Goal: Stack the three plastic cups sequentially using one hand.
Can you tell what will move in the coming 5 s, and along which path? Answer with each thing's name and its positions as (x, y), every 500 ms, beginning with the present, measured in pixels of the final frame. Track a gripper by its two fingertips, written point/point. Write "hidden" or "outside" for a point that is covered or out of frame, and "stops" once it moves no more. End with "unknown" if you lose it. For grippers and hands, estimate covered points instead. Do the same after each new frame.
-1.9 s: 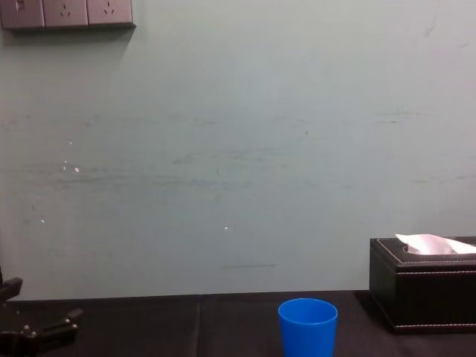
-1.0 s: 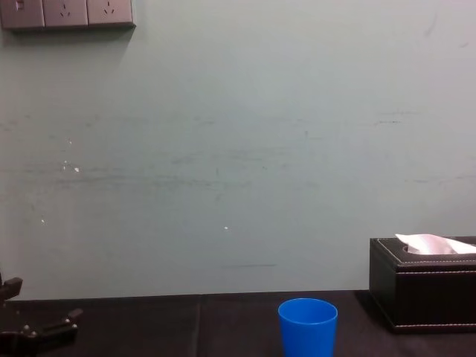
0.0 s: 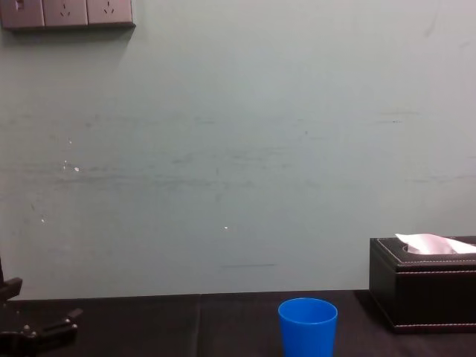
purple plastic cup: hidden hidden hidden hidden (405, 334) (362, 286) (335, 263) (322, 256) (314, 255) (309, 262) (307, 268)
right gripper: outside outside outside outside (392, 334)/(411, 307) (347, 284)/(369, 260) (319, 259)/(340, 238) (305, 251)/(325, 234) (297, 251)/(316, 235) (292, 257)/(311, 241) (290, 264)/(309, 247)

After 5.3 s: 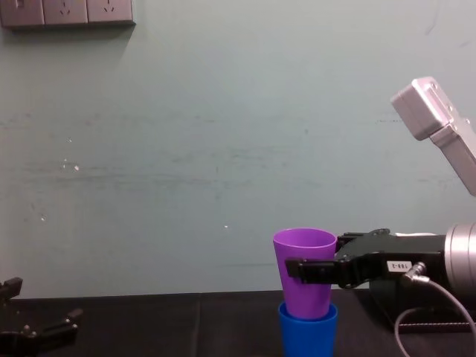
purple plastic cup: (306, 272) (307, 280) (308, 299) (308, 323) (308, 328) stops
right gripper: (289, 268)/(308, 251) (291, 275)/(310, 258) (290, 277)/(318, 256) (289, 279)/(327, 253) (294, 276)/(334, 248) (303, 270)/(344, 242) (322, 293)/(360, 260) (322, 343)/(357, 305) (313, 356)/(349, 346) (305, 356)/(342, 356) outside

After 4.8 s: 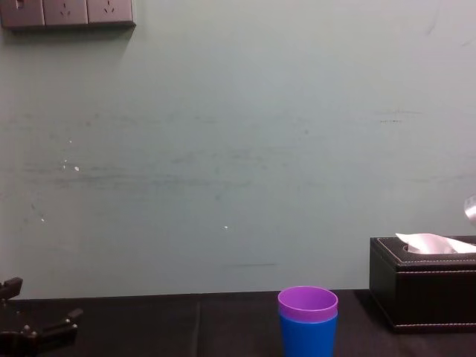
yellow-green plastic cup: hidden hidden hidden hidden hidden hidden hidden hidden (265, 356) (292, 348) (312, 296)
right gripper: outside outside outside outside outside outside outside outside outside (279, 356)/(304, 324) (292, 302)/(315, 274)

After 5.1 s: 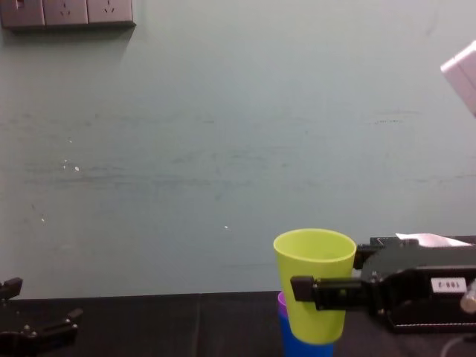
yellow-green plastic cup: (315, 283) (314, 269) (312, 255) (311, 249) (310, 255) (311, 260) (311, 266) (308, 277) (307, 285) (308, 297) (308, 320)
right gripper: (295, 289)/(318, 262) (294, 273)/(316, 250) (293, 257)/(314, 238) (292, 249)/(313, 233) (292, 253)/(312, 239) (292, 258)/(312, 244) (292, 263)/(312, 248) (289, 274)/(309, 260) (289, 280)/(310, 265) (287, 280)/(316, 262) (286, 279)/(328, 258)

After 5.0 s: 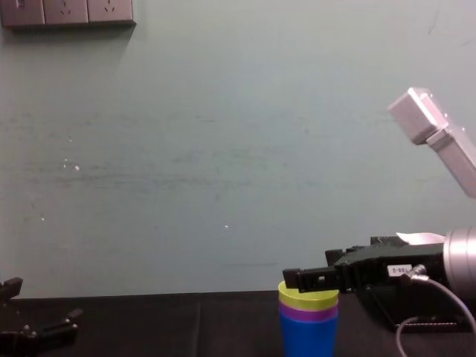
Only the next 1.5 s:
right gripper: (286, 279)/(328, 258) (342, 244)/(385, 227) (421, 259)/(466, 239) (441, 303)/(474, 280)

